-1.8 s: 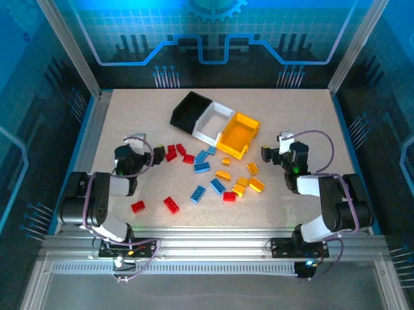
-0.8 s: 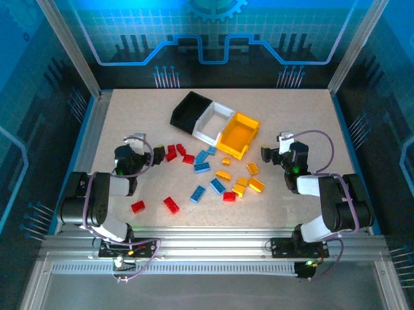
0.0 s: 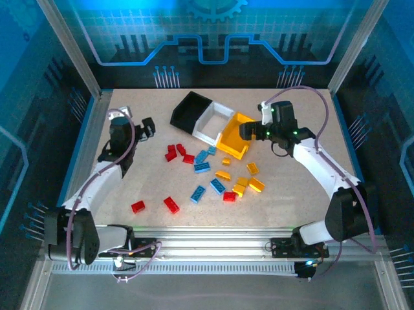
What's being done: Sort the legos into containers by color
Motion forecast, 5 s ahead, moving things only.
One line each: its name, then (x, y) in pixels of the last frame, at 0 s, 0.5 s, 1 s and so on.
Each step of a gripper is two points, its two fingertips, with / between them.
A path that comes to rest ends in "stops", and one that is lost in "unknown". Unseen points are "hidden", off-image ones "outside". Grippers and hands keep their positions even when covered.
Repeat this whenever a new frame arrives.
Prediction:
black bin: (191, 112) (191, 112) (191, 112) (191, 112) (191, 112) (191, 112) (191, 112) (191, 112) (192, 113) (196, 114) (199, 116)
white bin: (213, 123) (213, 123) (213, 123) (213, 123) (213, 123) (213, 123) (213, 123) (213, 123) (215, 124) (219, 125) (222, 127)
yellow bin: (238, 135) (238, 135) (238, 135) (238, 135) (238, 135) (238, 135) (238, 135) (238, 135) (240, 136) (243, 137) (247, 139)
yellow lego brick: (252, 169) (252, 169) (252, 169) (253, 169) (255, 169) (258, 166) (256, 147) (248, 139) (244, 136) (248, 140) (252, 143)
robot's left gripper: (125, 128)/(147, 121) (157, 144)/(178, 137) (171, 152)/(193, 147) (169, 153)/(190, 149) (166, 152)/(187, 147) (164, 158)/(185, 151) (169, 158)/(189, 150) (166, 162)/(186, 154) (165, 164)/(186, 156) (173, 157)/(193, 150) (189, 155)/(209, 150)
robot's right gripper: (243, 129)/(264, 126) (253, 169)/(275, 173) (249, 176)/(266, 178) (246, 169)/(260, 169) (249, 169)/(259, 168) (257, 169)/(264, 169) (250, 138)/(256, 140) (235, 128)/(241, 130) (241, 135)/(249, 136) (245, 136)/(258, 139) (254, 175)/(272, 179)

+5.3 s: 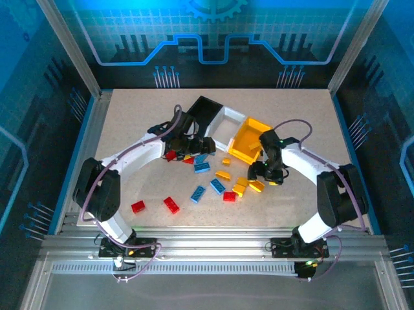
long rounded yellow lego brick: (256, 185) (256, 185) (256, 186) (256, 186) (256, 186) (256, 186) (258, 187) (261, 187) (266, 179) (265, 158) (257, 144)
robot's left gripper: (192, 156)/(212, 151) (192, 157)/(212, 152) (192, 158)/(212, 153) (194, 153)/(214, 148) (190, 157)/(210, 152) (185, 165)/(205, 160) (184, 165)/(204, 160) (184, 164)/(205, 159) (186, 164)/(206, 159) (194, 157)/(214, 153) (194, 159)/(215, 159)
robot's right gripper: (252, 180)/(269, 183) (248, 179)/(263, 181) (246, 182)/(261, 185) (248, 182)/(263, 185) (249, 183)/(263, 184) (250, 184)/(262, 184) (254, 187)/(265, 188) (257, 187)/(264, 187) (264, 183)/(270, 184) (261, 154)/(267, 156) (253, 140)/(258, 142)

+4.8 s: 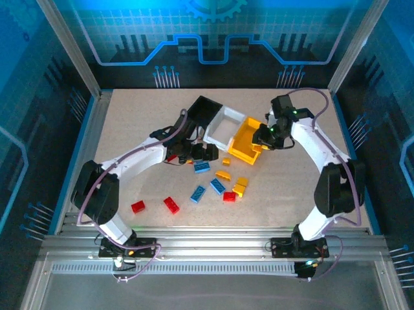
long rounded yellow lego brick: (258, 145) (255, 141) (251, 139) stops
yellow lego brick: (239, 190) (239, 190) (239, 190) (239, 190) (239, 190) (239, 190) (239, 190) (237, 189) (234, 183) (225, 166) (226, 140)
robot's left gripper: (195, 159)/(215, 157) (194, 162)/(215, 164) (204, 161)/(225, 165) (219, 174)/(237, 182) (231, 179)/(248, 187) (232, 186)/(248, 194) (230, 188)/(245, 195) (230, 188)/(242, 194) (231, 188)/(240, 193) (223, 169)/(233, 171) (226, 138)/(234, 136)
robot's right gripper: (254, 144)/(260, 146) (251, 141)/(257, 143) (246, 134)/(256, 138) (255, 149)/(269, 155) (272, 168)/(285, 176) (274, 175)/(287, 184) (274, 177)/(286, 186) (274, 177)/(286, 186) (273, 178)/(285, 186) (266, 179)/(279, 188) (257, 186)/(270, 193)

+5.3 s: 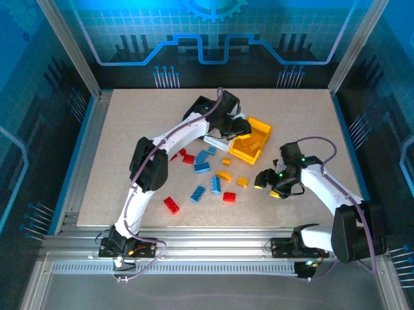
yellow lego brick: (243, 134) (254, 143) (251, 145) (247, 146) (244, 148) stops
robot's left gripper: (240, 136)/(249, 134) (246, 140)/(259, 136) (225, 148)/(242, 147) (219, 181)/(237, 186) (223, 187)/(240, 192) (222, 189)/(239, 194) (222, 196)/(240, 201) (218, 197)/(237, 203) (216, 199)/(235, 204) stops
robot's right gripper: (257, 186)/(270, 193) (258, 188)/(271, 195) (254, 187)/(268, 193) (259, 183)/(273, 190) (260, 187)/(274, 194) (261, 191)/(275, 198) (261, 194)/(274, 201) (261, 193)/(274, 201) (260, 193)/(273, 201) (259, 189)/(272, 196) (258, 189)/(270, 196)

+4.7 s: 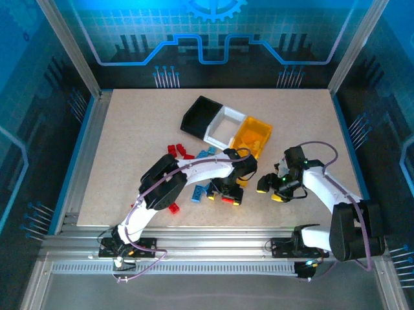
red lego brick: (228, 198) (229, 198) (229, 198) (228, 186) (226, 157) (224, 128) (225, 129) stops
robot's left gripper: (214, 199)/(232, 204) (216, 199)/(233, 203) (219, 198)/(234, 202) (222, 198)/(234, 201) (218, 181)/(229, 182) (220, 127)/(231, 123) (220, 131)/(230, 125) (213, 132)/(227, 127) (166, 189)/(183, 181) (165, 206)/(180, 196) (169, 212)/(181, 204)
robot's right gripper: (258, 190)/(271, 197) (258, 189)/(270, 195) (257, 188)/(269, 195) (258, 188)/(269, 194) (259, 186)/(270, 192) (259, 186)/(270, 192) (259, 184)/(271, 190) (252, 182)/(264, 188) (244, 183)/(257, 188) (240, 189)/(253, 193) (244, 190)/(257, 193)

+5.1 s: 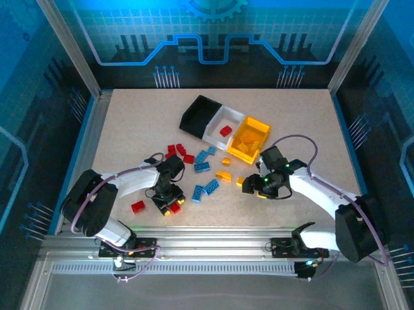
small yellow lego brick: (242, 182) (242, 182) (242, 182) (242, 182) (242, 182) (242, 182) (242, 182) (242, 182) (244, 183) (246, 161) (247, 144)
long red lego brick: (173, 205) (181, 185) (205, 140) (224, 124) (224, 134) (224, 138) stops
robot's left gripper: (169, 212)/(180, 205) (173, 199)/(180, 195) (210, 130)/(217, 127) (224, 124)/(230, 122) (219, 126)/(230, 122) (205, 137)/(218, 133) (180, 173)/(195, 168) (180, 171)/(196, 166) (179, 171)/(195, 165) (177, 170)/(195, 167) (202, 163)/(223, 170)
robot's right gripper: (244, 191)/(257, 195) (247, 191)/(259, 195) (257, 187)/(269, 192) (258, 190)/(270, 195) (258, 192)/(270, 198) (246, 185)/(261, 190) (235, 175)/(251, 178) (234, 178)/(249, 181) (239, 183)/(249, 185) (239, 169)/(249, 171) (242, 140)/(251, 143)

